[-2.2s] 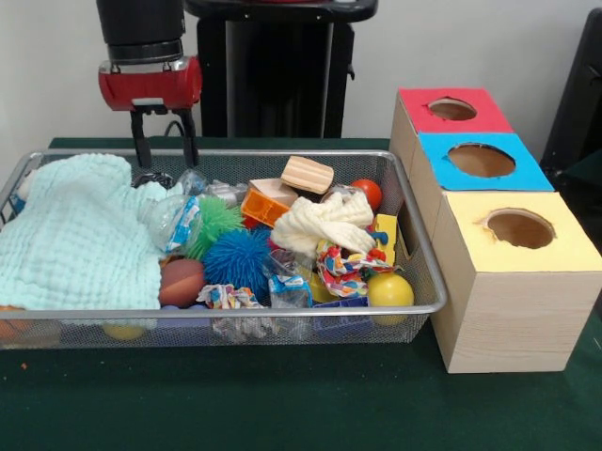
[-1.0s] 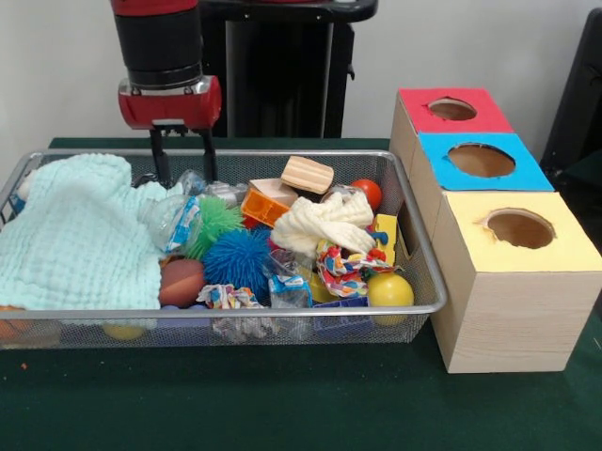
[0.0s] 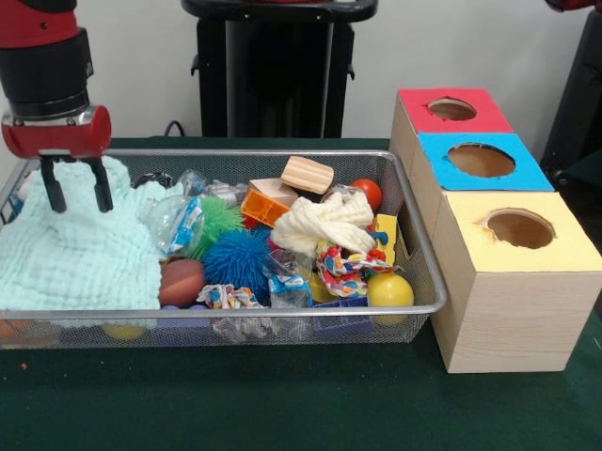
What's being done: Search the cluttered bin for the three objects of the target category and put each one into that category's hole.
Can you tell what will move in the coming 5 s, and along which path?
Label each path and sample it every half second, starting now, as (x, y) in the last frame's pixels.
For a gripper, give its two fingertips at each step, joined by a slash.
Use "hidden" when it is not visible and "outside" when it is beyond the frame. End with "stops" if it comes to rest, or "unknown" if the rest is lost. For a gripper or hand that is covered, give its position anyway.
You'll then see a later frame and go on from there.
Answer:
mint green cloth: (83, 240) (83, 244) (87, 252) (87, 251) (111, 240) (192, 224) (233, 223) (231, 221) (224, 221) stops
gripper: (96, 209)/(61, 210) (109, 239)/(73, 240) (129, 259)/(108, 260) (117, 257)/(117, 257) (138, 214)/(138, 214) (227, 178)/(227, 178) (285, 179)/(285, 179) (279, 188)/(279, 188) (283, 194)/(250, 191) (253, 166)/(220, 161) (173, 118)/(143, 109)

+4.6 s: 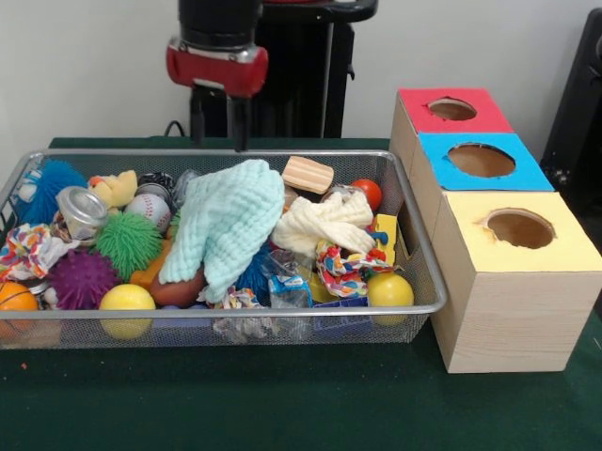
yellow plush toy: (114, 190) (114, 190) (114, 190) (114, 190) (114, 190) (110, 191) (97, 194) (84, 197) (81, 196) (95, 194) (97, 195)
crushed silver can: (81, 213) (81, 213) (81, 213) (81, 213) (81, 213) (80, 214) (77, 217) (72, 221) (71, 222) (79, 220) (80, 220)
gripper: (231, 150)/(199, 143) (161, 118)/(131, 109) (153, 137)/(125, 129) (169, 159)/(140, 152) (175, 183)/(146, 177) (154, 193)/(126, 188) (135, 198)/(108, 193) (124, 204)/(96, 199) (124, 201)/(95, 194) (140, 184)/(113, 172) (96, 190)/(69, 176)

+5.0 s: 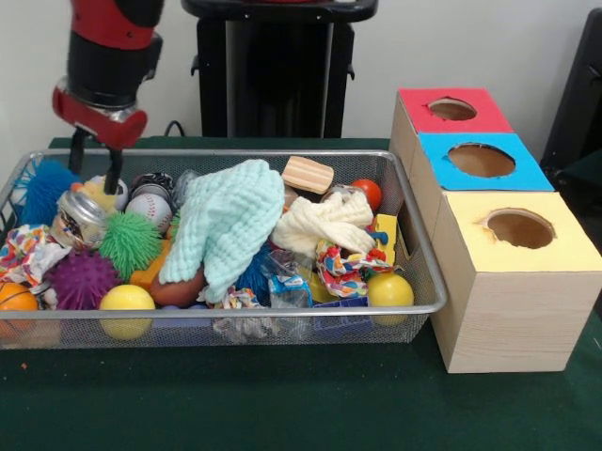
gripper: (96, 190)/(69, 176) (39, 196)/(12, 185) (51, 206)/(23, 197) (70, 205)/(39, 196) (82, 181)/(50, 173) (88, 173)/(56, 165) (108, 186)/(77, 179) (141, 208)/(110, 203) (149, 223)/(149, 223) (121, 203)/(116, 202) (86, 170)/(54, 161)

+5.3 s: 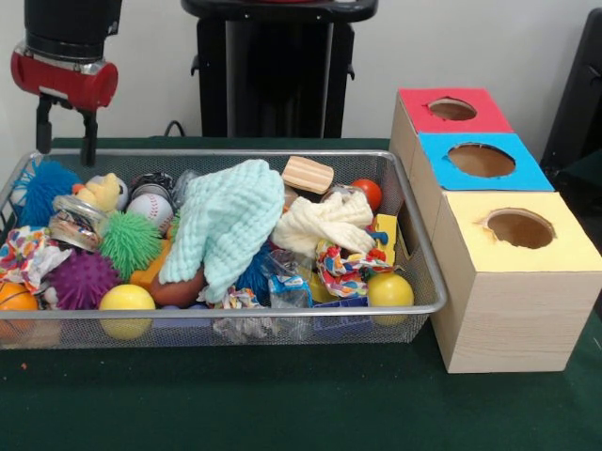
yellow plush toy: (99, 194) (99, 194) (98, 194) (94, 194) (82, 190) (71, 186) (93, 194) (101, 195) stops
blue spiky ball: (47, 192) (47, 192) (47, 192) (46, 191) (40, 190) (34, 188) (43, 190) stops
gripper: (75, 163)/(42, 153) (99, 179)/(68, 171) (131, 197)/(100, 190) (148, 212)/(117, 206) (109, 205)/(80, 198) (93, 203)/(65, 196) (102, 197)/(72, 190) (87, 179)/(55, 171) (99, 185)/(67, 177) (115, 191)/(84, 184) (125, 191)/(96, 184)

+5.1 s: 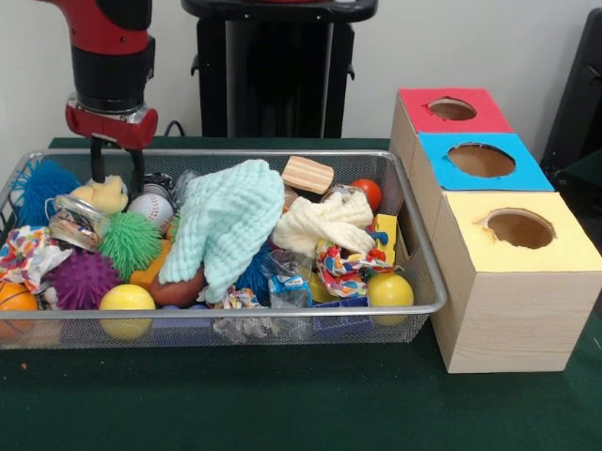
yellow plush toy: (101, 195) (97, 196) (92, 197) (87, 197) (87, 199) (87, 199) (87, 199) (66, 196) (50, 195) (44, 199) (31, 206)
gripper: (129, 193)/(101, 185) (120, 197)/(92, 189) (112, 198)/(83, 188) (105, 197)/(77, 186) (113, 201)/(90, 186) (121, 210)/(101, 193) (114, 208)/(97, 189) (87, 192)/(72, 173) (67, 177)/(53, 157) (57, 178)/(44, 158) (46, 187)/(32, 167)

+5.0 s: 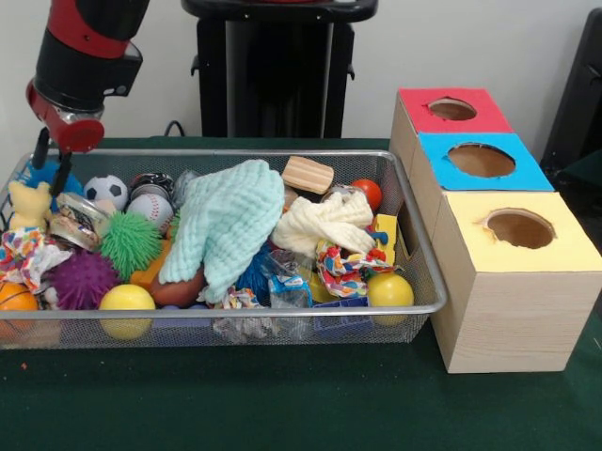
gripper: (41, 191)/(26, 170) (40, 200)/(19, 181) (44, 214)/(21, 197) (54, 217)/(31, 200) (58, 207)/(34, 189) (63, 197)/(37, 178) (50, 187)/(26, 165) (36, 182)/(15, 159) (35, 197)/(17, 174) (30, 224)/(13, 201) (31, 229)/(14, 207)

